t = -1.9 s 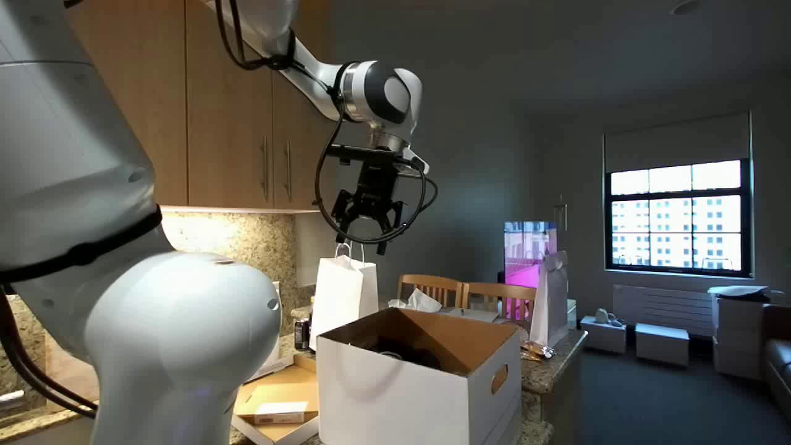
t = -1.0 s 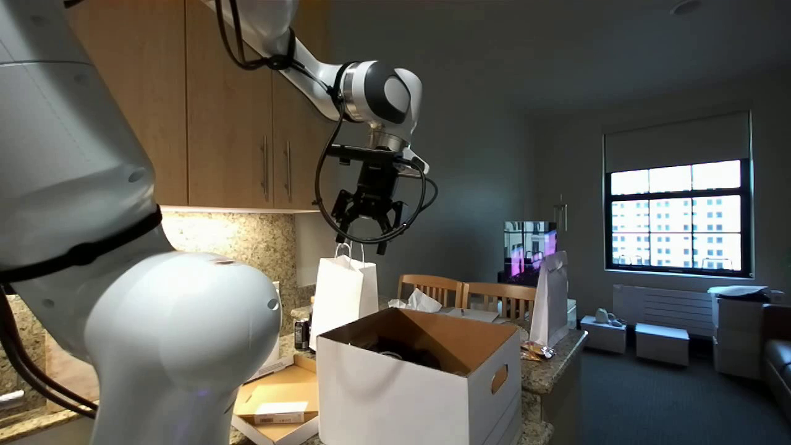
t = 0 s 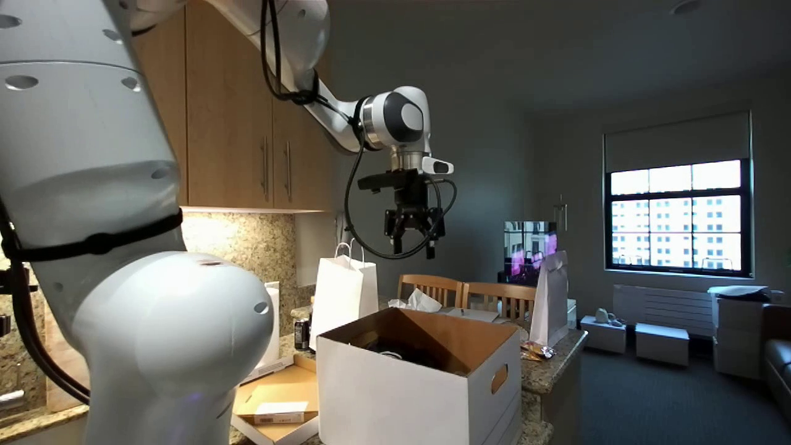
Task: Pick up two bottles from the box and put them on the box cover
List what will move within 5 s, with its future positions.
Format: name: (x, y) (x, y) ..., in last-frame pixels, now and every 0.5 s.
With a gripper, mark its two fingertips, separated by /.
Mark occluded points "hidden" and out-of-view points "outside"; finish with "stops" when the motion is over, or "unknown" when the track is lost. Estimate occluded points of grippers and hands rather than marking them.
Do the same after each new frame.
gripper: (430, 259)/(400, 257) (423, 275)/(401, 272) (422, 281)/(407, 273) (442, 284)/(433, 274) (448, 280)/(442, 270) (453, 307)/(458, 290) (454, 313)/(461, 294) (435, 320)/(444, 305) (445, 337)/(454, 327) (439, 347)/(447, 334) (439, 348)/(448, 335)

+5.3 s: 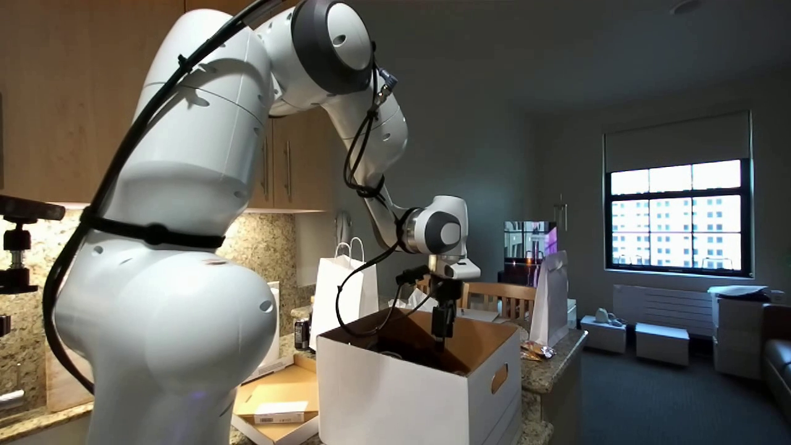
gripper: (440, 352)/(448, 339) (455, 355)/(461, 341) (462, 351)/(467, 337) (463, 359)/(467, 344) (460, 366)/(465, 351) (459, 368)/(463, 353) (459, 370)/(464, 355) (465, 376)/(469, 361) stops

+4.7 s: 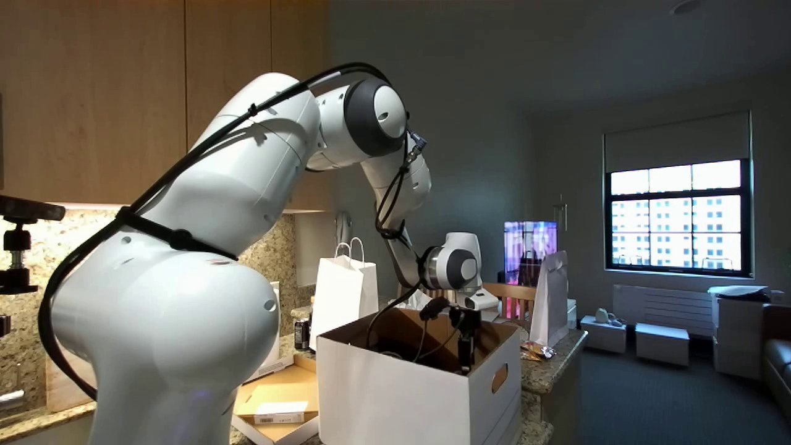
gripper: (467, 380)/(471, 365) (465, 379)/(469, 364) (458, 377)/(462, 362) (452, 375)/(456, 361) (441, 374)/(444, 360) (438, 375)/(442, 360) (438, 375)/(442, 360) (439, 376)/(442, 361) (440, 377)/(443, 362) (438, 381)/(442, 366) (436, 386)/(440, 371)

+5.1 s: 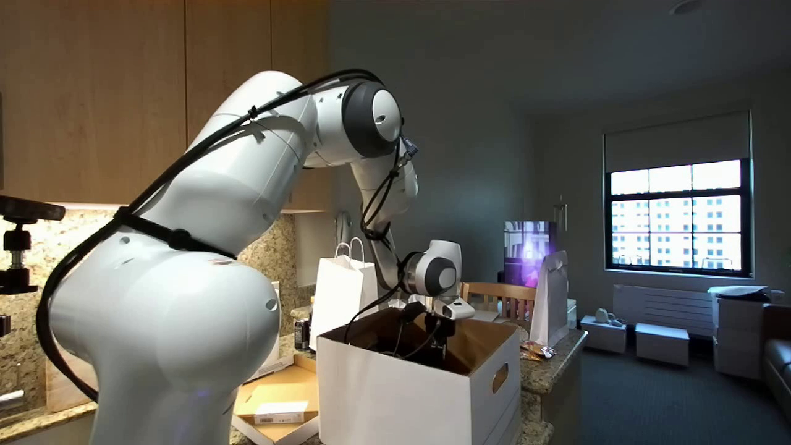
gripper: (436, 386)/(440, 371) (439, 395)/(443, 380) (443, 399)/(444, 384) (448, 396)/(448, 380) (449, 394)/(448, 379) (446, 394)/(445, 379) (441, 395)/(439, 379) (431, 397)/(427, 381) (425, 399)/(421, 385) (422, 401)/(420, 394) (419, 397)/(419, 396)

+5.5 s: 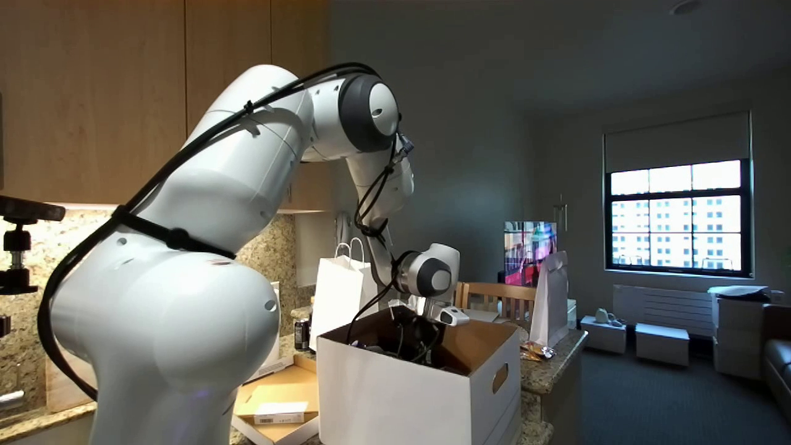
gripper: (418, 393)/(417, 392) (419, 393)/(419, 392) (429, 393)/(429, 389) (432, 394)/(429, 383) (444, 392)/(442, 377) (460, 391)/(460, 376) (473, 384)/(472, 368) (478, 377)/(476, 362) (483, 366)/(478, 352) (482, 359)/(471, 347) (484, 350)/(470, 341)

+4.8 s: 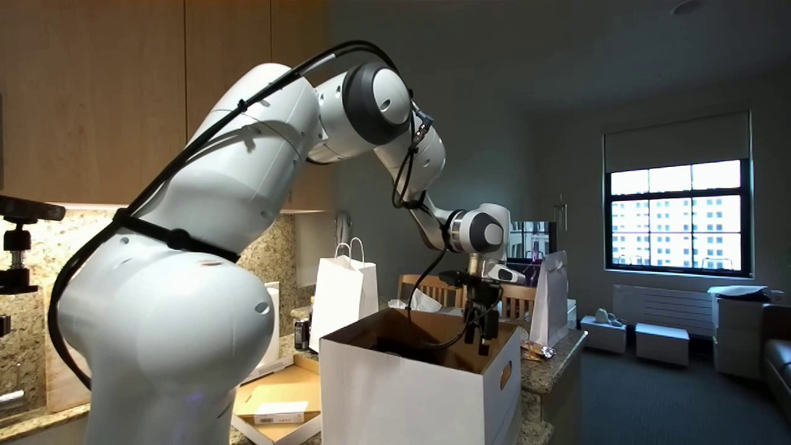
gripper: (483, 355)/(470, 345) (484, 350)/(470, 341) (489, 346)/(474, 337) (484, 343)/(465, 336) (481, 335)/(460, 330) (488, 328)/(471, 323) (489, 313)/(477, 308) (491, 308)/(481, 302) (469, 324)/(458, 318) (450, 338)/(440, 332) (443, 370)/(435, 361)

